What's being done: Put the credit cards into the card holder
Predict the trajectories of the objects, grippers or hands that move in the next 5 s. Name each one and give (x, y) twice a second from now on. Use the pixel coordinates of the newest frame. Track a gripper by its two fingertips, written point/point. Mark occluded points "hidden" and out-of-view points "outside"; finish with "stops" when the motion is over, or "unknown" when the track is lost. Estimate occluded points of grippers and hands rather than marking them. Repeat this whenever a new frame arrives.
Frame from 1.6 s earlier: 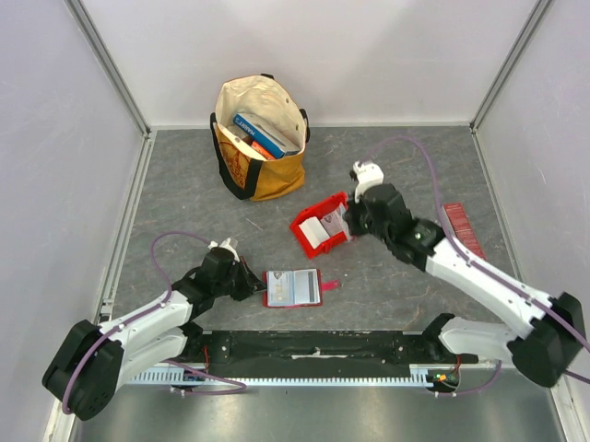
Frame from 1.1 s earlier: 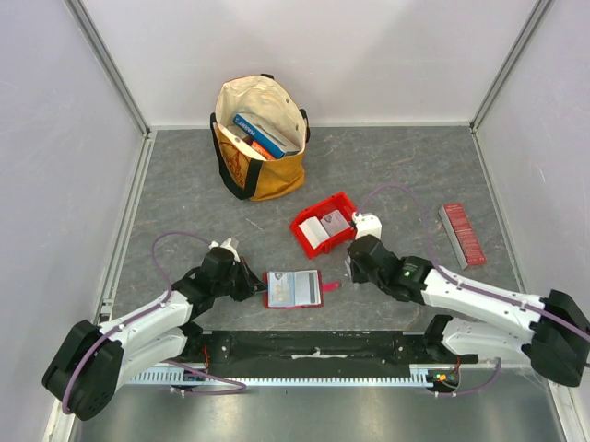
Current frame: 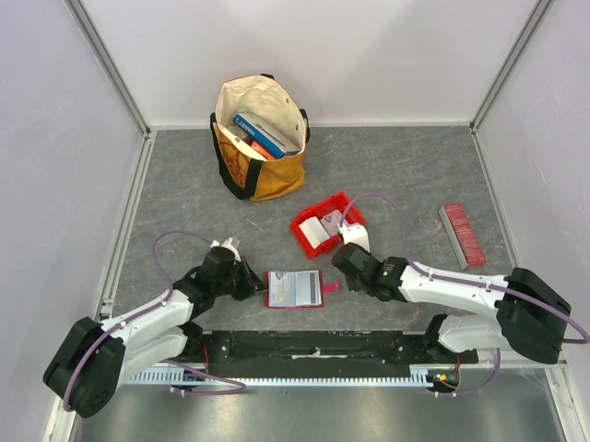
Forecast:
robot's right gripper: (352, 276)/(352, 276) (329, 269)/(329, 269) (278, 273)/(278, 273) (274, 272)/(274, 272) (275, 273)/(275, 273) (272, 269)/(272, 269) (273, 271)/(273, 271) (275, 271)/(275, 271) (276, 273)/(276, 273) (276, 274)/(276, 274) (274, 277)/(274, 277)

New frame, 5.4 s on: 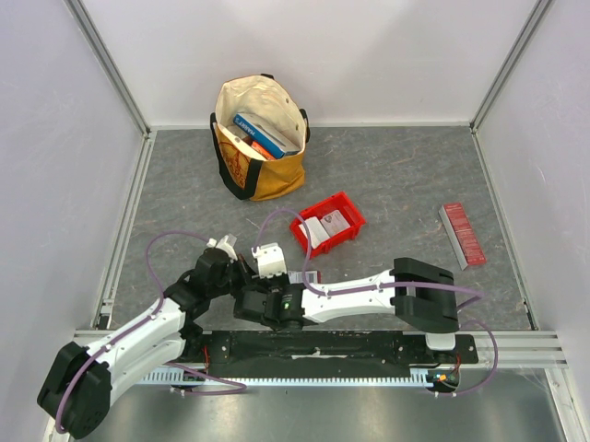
pale credit card: hidden hidden hidden hidden (304, 284) (298, 289) (297, 290) (295, 291) (293, 291) (289, 291) (284, 290)
robot's right gripper: (274, 279)/(274, 279) (279, 279)/(279, 279) (293, 276)/(293, 276) (315, 283)/(315, 283) (299, 284)/(299, 284) (299, 289)/(299, 289) (295, 290)/(295, 290) (289, 289)/(289, 289) (289, 286)/(299, 287) (289, 288)/(300, 288) (282, 290)/(291, 289)

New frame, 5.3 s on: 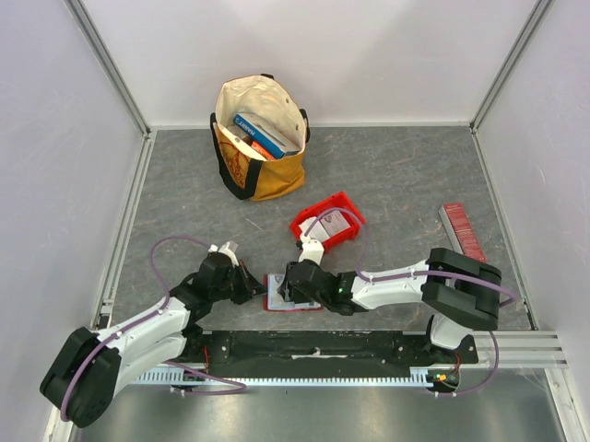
pale credit card: (335, 222) (335, 222) hidden hidden (333, 225) (333, 225) (331, 225) (325, 224) (332, 218) (357, 240) (362, 280)
robot's right gripper: (279, 291)/(288, 290) (284, 278)/(297, 276) (314, 217)/(334, 216) (310, 221)/(330, 220) (306, 227)/(323, 226) (310, 225)/(322, 225) (314, 223)/(320, 223) (321, 220)/(321, 220) (334, 200)/(334, 200) (353, 241)/(353, 241) (358, 269)/(358, 269)

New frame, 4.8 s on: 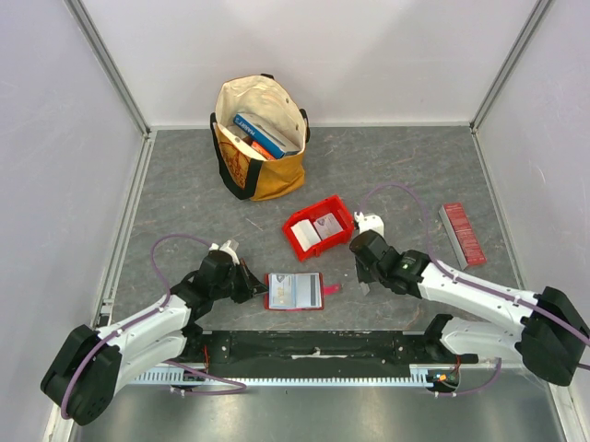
pale credit card: (362, 280) (361, 280) (361, 281) (326, 278) (287, 273) (278, 271) (277, 270) (277, 270) (275, 269) (277, 270) hidden
robot's right gripper: (360, 268)/(360, 268) (356, 272)/(356, 272) (359, 276)/(359, 276) (329, 275)/(329, 275) (282, 273)/(282, 273) (277, 269)/(277, 269) (280, 271)/(280, 271) (278, 271)/(278, 271) (275, 271)/(275, 271) (279, 273)/(279, 273) (283, 271)/(283, 271)

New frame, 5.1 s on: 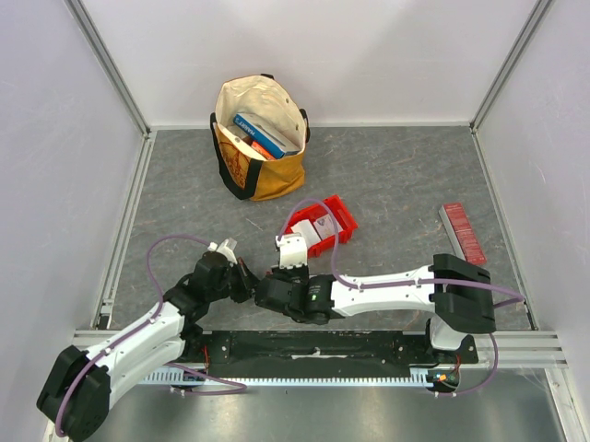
pale credit card: hidden hidden (303, 288) (303, 292) (300, 294) (296, 293) (292, 293) (289, 293) (289, 294) (283, 294) (282, 294)
robot's right gripper: (287, 273)/(287, 273) (308, 276)/(308, 276) (303, 287)/(303, 287) (301, 290)/(301, 290) (299, 291)/(299, 291) (299, 290)/(299, 290) (295, 290)/(295, 290) (289, 290)/(289, 290) (288, 290)/(300, 292) (281, 293)/(289, 293) (282, 288)/(296, 287)

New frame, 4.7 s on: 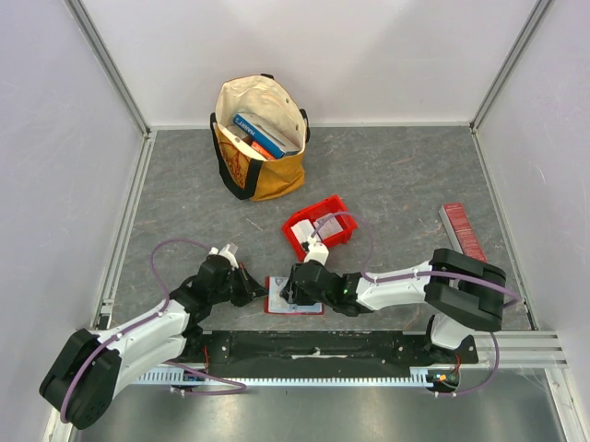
pale credit card: (327, 226) hidden hidden (326, 228) (326, 229) (326, 229) (325, 229) (318, 229) (321, 218) (345, 216) (355, 251)
robot's right gripper: (282, 294)/(289, 294) (279, 274)/(300, 269) (299, 234)/(322, 231) (300, 228)/(322, 226) (297, 231)/(317, 229) (300, 231)/(315, 229) (306, 227)/(313, 227) (312, 224)/(312, 224) (318, 214)/(318, 214) (347, 205)/(347, 205) (358, 264)/(358, 264)

